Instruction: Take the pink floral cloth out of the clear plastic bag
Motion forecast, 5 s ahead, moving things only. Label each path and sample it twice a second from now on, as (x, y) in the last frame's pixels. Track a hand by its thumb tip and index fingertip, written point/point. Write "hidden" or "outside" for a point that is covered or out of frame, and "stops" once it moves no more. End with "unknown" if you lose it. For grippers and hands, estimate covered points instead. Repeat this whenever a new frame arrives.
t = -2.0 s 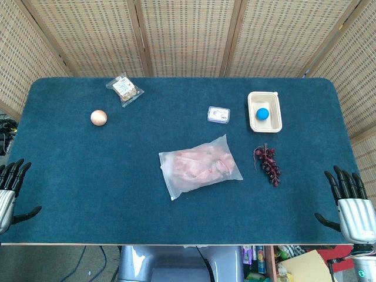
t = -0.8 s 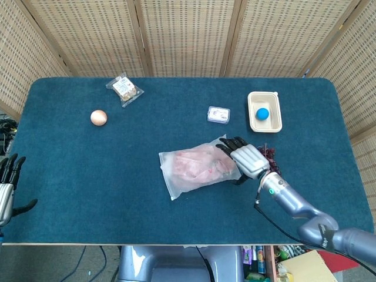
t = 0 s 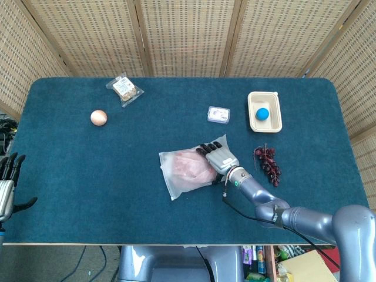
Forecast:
clear plastic bag: (200, 167) (199, 164) (185, 155) (164, 156) (162, 156) (163, 156) (164, 156) (165, 156) (166, 155) (167, 156) (173, 158)
pink floral cloth: (201, 166) (199, 164) (185, 156) (162, 157) (160, 157) (161, 157) (163, 157) (164, 157) (165, 157) (167, 158) (171, 159)
left robot hand: (36, 198)/(25, 155) (39, 198)/(28, 156) (48, 190)/(39, 148) (82, 170)/(84, 137) (115, 163)/(120, 139) (128, 165)/(135, 141) (131, 166)/(139, 141) (133, 169)/(143, 142) (137, 168)/(147, 140) (138, 166)/(148, 142) (141, 165)/(150, 143)
right robot hand: (213, 183)/(197, 150) (209, 176)/(204, 156) (198, 171)/(192, 149) (177, 172)/(168, 150) (174, 172)/(165, 150) (175, 172)/(166, 150) (176, 172)/(167, 149) (176, 171)/(167, 149) (176, 171)/(167, 149) (178, 171)/(170, 149) (194, 173)/(183, 147)

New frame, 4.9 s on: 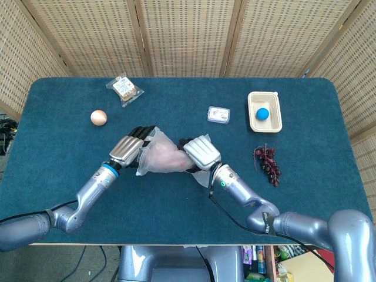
pink floral cloth: (172, 159) (169, 160) (169, 160) (170, 161) (170, 161) (169, 160) (168, 160) (168, 160) (167, 159) (164, 158) (137, 150)
left robot hand: (142, 166)/(150, 143) (139, 162)/(150, 141) (140, 162)/(151, 141) (141, 162)/(153, 141) (142, 163)/(154, 142) (140, 162)/(152, 141) (140, 162)/(151, 141) (140, 162)/(151, 141) (139, 162)/(150, 141) (136, 159)/(145, 139) (113, 146)/(118, 129)
right robot hand: (187, 170)/(179, 146) (211, 181)/(198, 154) (195, 184)/(208, 180) (183, 193)/(191, 187) (176, 186)/(183, 181) (174, 183)/(182, 179) (174, 184)/(181, 179) (176, 185)/(181, 179) (177, 186)/(182, 179) (180, 185)/(184, 178) (198, 182)/(203, 175)

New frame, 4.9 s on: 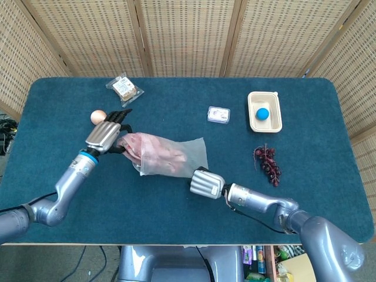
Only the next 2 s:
clear plastic bag: (173, 157) (209, 160) (214, 157) (218, 157) (218, 165)
pink floral cloth: (153, 153) (75, 135) (78, 136) (82, 137) (88, 137)
left robot hand: (125, 149)/(130, 133) (62, 133)/(68, 116) (58, 140)/(57, 107) (52, 148)/(43, 103) (40, 162)/(25, 116)
right robot hand: (190, 182)/(195, 175) (228, 180)/(234, 174) (236, 179)/(233, 170) (251, 182)/(242, 166) (286, 197)/(280, 159)

